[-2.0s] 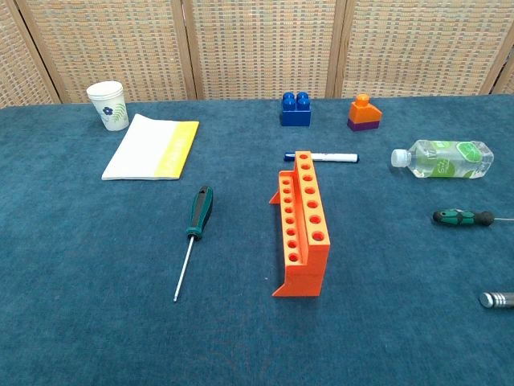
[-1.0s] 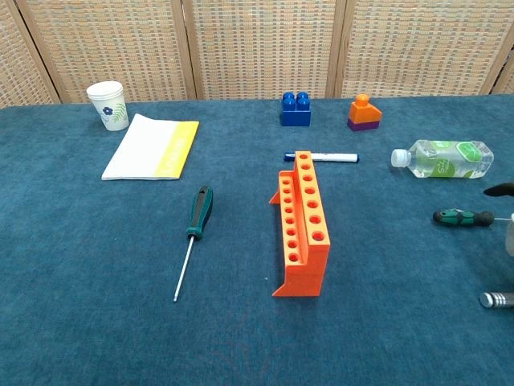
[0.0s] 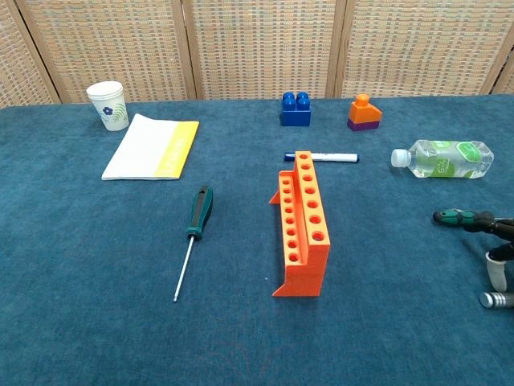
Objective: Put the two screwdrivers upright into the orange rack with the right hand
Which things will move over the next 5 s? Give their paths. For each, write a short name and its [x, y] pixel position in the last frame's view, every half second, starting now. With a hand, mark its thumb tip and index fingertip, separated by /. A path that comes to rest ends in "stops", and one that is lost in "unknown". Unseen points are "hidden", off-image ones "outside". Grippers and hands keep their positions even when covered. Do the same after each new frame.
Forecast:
black and silver screwdriver: [504, 300] [505, 290] [507, 241] [484, 115] [380, 87] [335, 98] [336, 115] [323, 128] [319, 139] [317, 148] [324, 173]
robot hand: [512, 314]/[501, 290] [512, 303]/[505, 284] [510, 258]/[506, 232] [472, 129]/[468, 101] [364, 83]/[361, 64] [318, 85]/[320, 71] [322, 102]/[323, 88] [310, 115]/[311, 102] [304, 126]/[307, 112] [303, 136]/[305, 123] [312, 161]/[314, 147]

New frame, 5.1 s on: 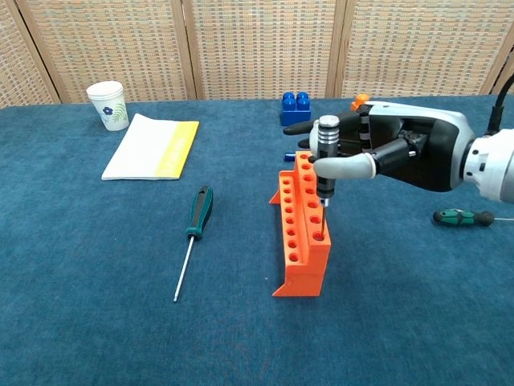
black and silver screwdriver: [326, 179] [326, 193] [323, 204] [321, 209] [328, 213] [335, 215] stops
robot hand: [315, 167]/[316, 152] [316, 185]/[316, 169] [313, 198]/[313, 179] [312, 205]/[309, 187] [316, 193]/[300, 182] [322, 163]/[285, 152] [357, 163]/[297, 102] [402, 197]/[329, 80] [398, 194]/[335, 89] [380, 195]/[321, 96] [355, 190]/[300, 89]

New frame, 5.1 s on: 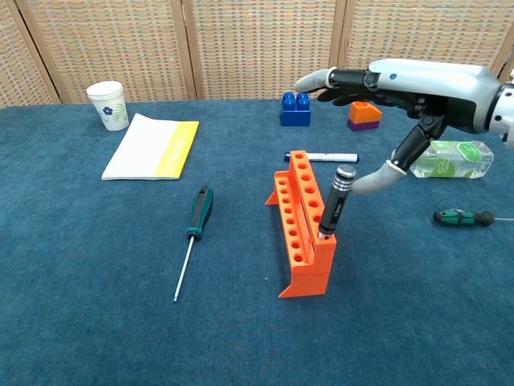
green and black screwdriver: [471, 218] [471, 218] [471, 218] [471, 218] [471, 218] [471, 218] [470, 218] [468, 199] [453, 139] [390, 82] [341, 66]
robot hand: [350, 188]/[296, 88] [347, 180]/[293, 77] [423, 169]/[372, 87] [479, 191]/[441, 138] [487, 225]/[464, 192] [472, 227]/[455, 201] [468, 229]/[455, 208] [464, 208]/[455, 189] [450, 148]/[443, 119] [387, 89]/[388, 51] [336, 68]/[342, 36]

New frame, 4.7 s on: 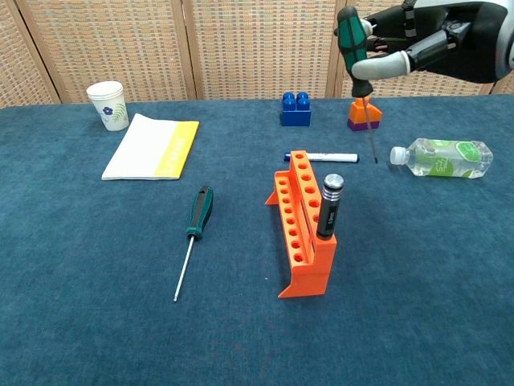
green and black screwdriver: [358, 66] [329, 66] [315, 75] [305, 82] [304, 85] [304, 103] [305, 124] [308, 140] [310, 146] [309, 155] [307, 165]
robot hand: [353, 71]/[358, 32] [324, 66]/[332, 39] [311, 75]/[318, 49] [301, 83]/[308, 57] [299, 88]/[306, 61] [300, 106]/[307, 77] [301, 128]/[306, 96] [304, 144]/[308, 111] [307, 150]/[312, 119] [306, 158]/[310, 128] [305, 169]/[307, 138]

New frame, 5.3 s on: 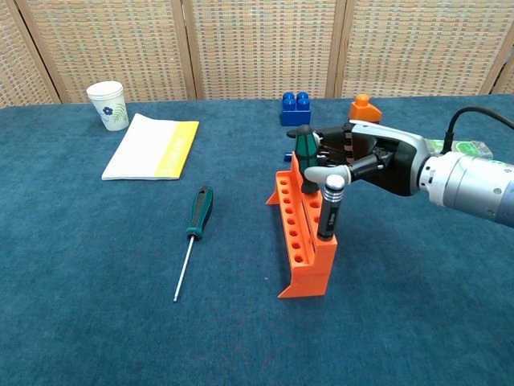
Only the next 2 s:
robot hand: [306, 173]/[308, 142] [307, 178]/[303, 151] [308, 183]/[293, 158] [311, 178]/[290, 133] [339, 147]/[308, 70]

